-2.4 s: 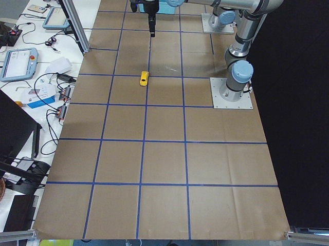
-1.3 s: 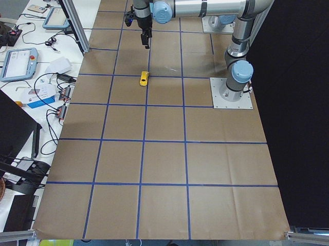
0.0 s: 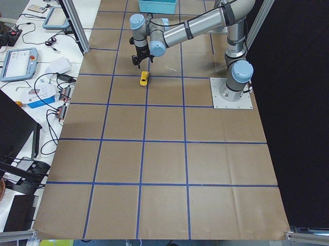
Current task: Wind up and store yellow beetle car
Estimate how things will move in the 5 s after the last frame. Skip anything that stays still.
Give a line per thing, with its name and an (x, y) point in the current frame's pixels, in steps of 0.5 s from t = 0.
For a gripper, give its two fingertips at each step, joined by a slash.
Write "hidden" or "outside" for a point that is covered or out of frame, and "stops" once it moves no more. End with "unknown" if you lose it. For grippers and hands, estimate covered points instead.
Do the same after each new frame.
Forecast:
robot's left gripper: (140, 68)/(152, 62) (140, 72)/(152, 71) (139, 74)/(151, 74) (140, 74)/(151, 75) (142, 75)/(147, 75) (142, 71)/(147, 72) (142, 67)/(148, 67) (142, 70)/(147, 69) (142, 71)/(148, 70) stops

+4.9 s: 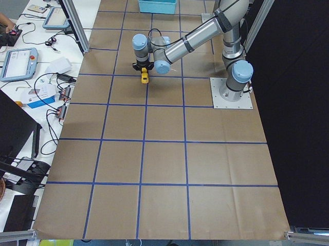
yellow toy beetle car: (145, 76) (145, 78) (145, 80) (144, 82) (144, 84) (145, 85) (146, 87) (146, 88) (146, 89) stops
robot's left gripper: (143, 72)/(148, 72) (142, 75)/(147, 75) (142, 76)/(147, 76) (142, 78)/(147, 78) (143, 80)/(148, 79) (142, 81)/(148, 80) (144, 82)/(149, 82) (144, 82)/(149, 82) (144, 82)/(149, 82) (144, 85)/(149, 85) (144, 85)/(149, 85)

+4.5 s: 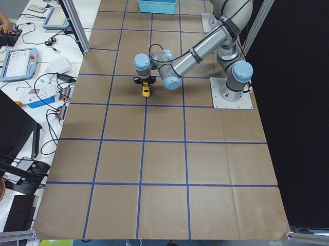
yellow toy beetle car: (146, 90) (146, 91) (146, 92) (147, 93) (147, 95) (148, 98) (148, 94) hidden hidden hidden hidden
robot's left gripper: (144, 85)/(149, 85) (144, 85)/(149, 85) (144, 86)/(149, 86) (144, 87)/(149, 87) (145, 90)/(150, 90) (145, 93)/(151, 92) (144, 93)/(151, 93) (140, 93)/(153, 93) (140, 88)/(154, 84) (144, 66)/(156, 59) (150, 48)/(158, 40)

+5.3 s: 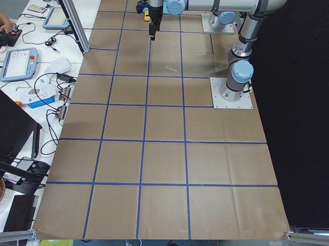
robot's right gripper: outside outside outside outside outside (154, 2)/(144, 0) (153, 10)/(143, 9) (153, 13)/(143, 12) (153, 14)/(144, 13) (151, 15)/(146, 14) (148, 14)/(143, 13)

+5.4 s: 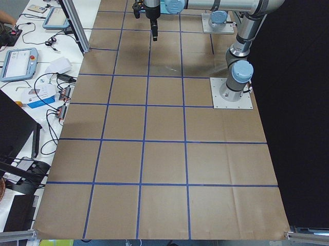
robot's right gripper: (145, 4)/(140, 2) outside outside outside (163, 2)/outside (162, 2)/outside outside outside outside outside outside

